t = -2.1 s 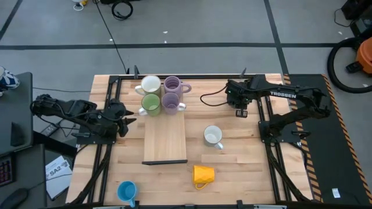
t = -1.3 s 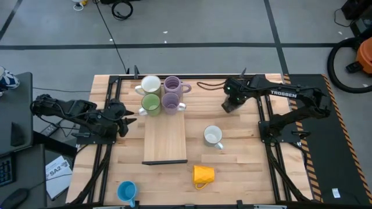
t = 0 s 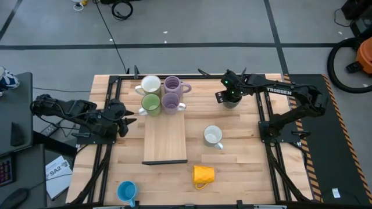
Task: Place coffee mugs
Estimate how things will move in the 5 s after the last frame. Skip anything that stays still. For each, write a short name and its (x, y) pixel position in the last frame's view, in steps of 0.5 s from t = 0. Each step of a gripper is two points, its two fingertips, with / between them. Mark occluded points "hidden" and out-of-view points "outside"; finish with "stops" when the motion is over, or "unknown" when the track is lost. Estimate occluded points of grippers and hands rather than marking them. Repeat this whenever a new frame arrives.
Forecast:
gray mug with dark interior: (232, 99) (231, 99) (231, 99) (231, 99) (232, 99) (232, 98) (235, 98) (234, 100) (230, 104) (221, 112) (201, 118)
robot's right gripper: (222, 98)/(228, 97) (224, 97)/(229, 93) (242, 105)/(242, 98) (240, 105)/(238, 99) (239, 105)/(237, 98) (240, 106)/(238, 101) (237, 107)/(237, 106) (234, 111)/(234, 109) (228, 112)/(229, 111) (220, 121)/(220, 120) (200, 129)/(200, 127)

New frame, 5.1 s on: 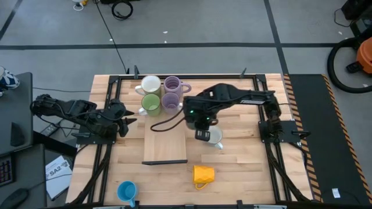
gray mug with dark interior: (197, 118) (188, 120) (183, 118) (181, 120) (181, 120) (181, 120) (182, 120) (183, 120) (184, 120) (191, 119) (193, 119)
robot's left gripper: (135, 114)/(137, 119) (135, 114)/(137, 119) (135, 114)/(137, 119) (135, 114)/(137, 119) (135, 114)/(137, 119) (135, 114)/(137, 119) (135, 114)/(137, 119) (137, 115)/(139, 121) (143, 119)/(143, 125) (144, 120)/(145, 126) (146, 121)/(146, 127)
robot's right gripper: (197, 129)/(197, 128) (189, 131)/(189, 129) (184, 129)/(184, 127) (182, 130)/(182, 129) (183, 132)/(183, 130) (182, 132)/(182, 129) (182, 132)/(182, 130) (184, 132)/(184, 130) (187, 132)/(186, 130) (197, 129)/(196, 127) (197, 131)/(197, 129)

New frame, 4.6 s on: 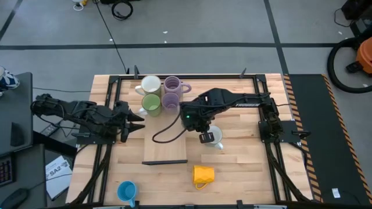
gray mug with dark interior: (192, 119) (193, 120) (201, 112) (211, 105) (215, 106) (218, 109) stops
robot's right gripper: (197, 129)/(196, 127) (197, 131)/(197, 129) (201, 122)/(201, 120) (213, 115)/(213, 113) (216, 115)/(216, 113) (219, 118)/(219, 116) (218, 119)/(218, 117) (217, 122)/(218, 117) (218, 119)/(219, 114) (230, 110)/(230, 104) (229, 113)/(230, 107)

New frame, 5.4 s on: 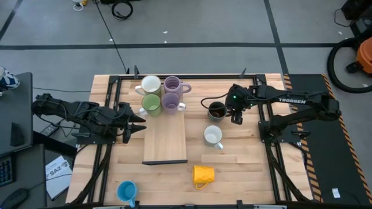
gray mug with dark interior: (217, 111) (217, 111) (217, 111) (217, 111) (216, 111) (213, 112) (208, 113) (204, 114) (198, 117) (185, 123) (180, 125)
robot's right gripper: (229, 113)/(229, 108) (229, 115)/(230, 110) (227, 114)/(229, 109) (227, 115)/(228, 112) (227, 115)/(227, 113) (222, 117)/(223, 115) (217, 114)/(217, 111) (214, 114)/(215, 112) (210, 121)/(210, 119) (197, 127)/(197, 125) (191, 128)/(191, 125)

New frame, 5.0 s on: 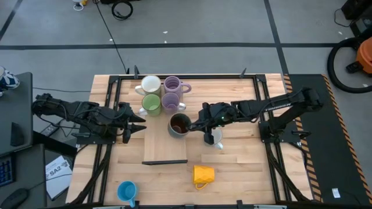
robot's left gripper: (146, 121)/(147, 127) (146, 121)/(147, 127) (146, 121)/(147, 127) (146, 121)/(147, 127) (146, 121)/(147, 127) (146, 123)/(146, 129) (131, 149)/(134, 150) (119, 176)/(124, 179) (112, 188)/(118, 191) (116, 187)/(121, 189) (120, 184)/(124, 186)
robot's right gripper: (191, 128)/(191, 125) (191, 125)/(191, 122) (189, 124)/(189, 121) (188, 126)/(188, 121) (185, 127)/(185, 120) (187, 125)/(187, 118) (204, 116)/(203, 108) (207, 111)/(207, 103) stops

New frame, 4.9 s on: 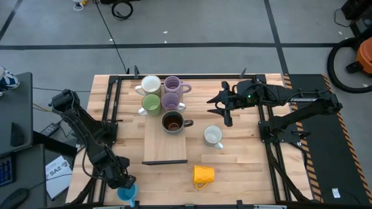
blue mug: (127, 192) (125, 178) (123, 164) (126, 154) (129, 151) (131, 149) stops
robot's left gripper: (118, 185)/(124, 188) (124, 180)/(125, 181) (118, 160)/(119, 161) (122, 146)/(123, 147) (125, 143)/(125, 144) (126, 141)/(127, 145) (126, 142)/(128, 146) (125, 148)/(129, 151) (116, 150)/(119, 154) (118, 150)/(120, 154) (122, 147)/(124, 151)

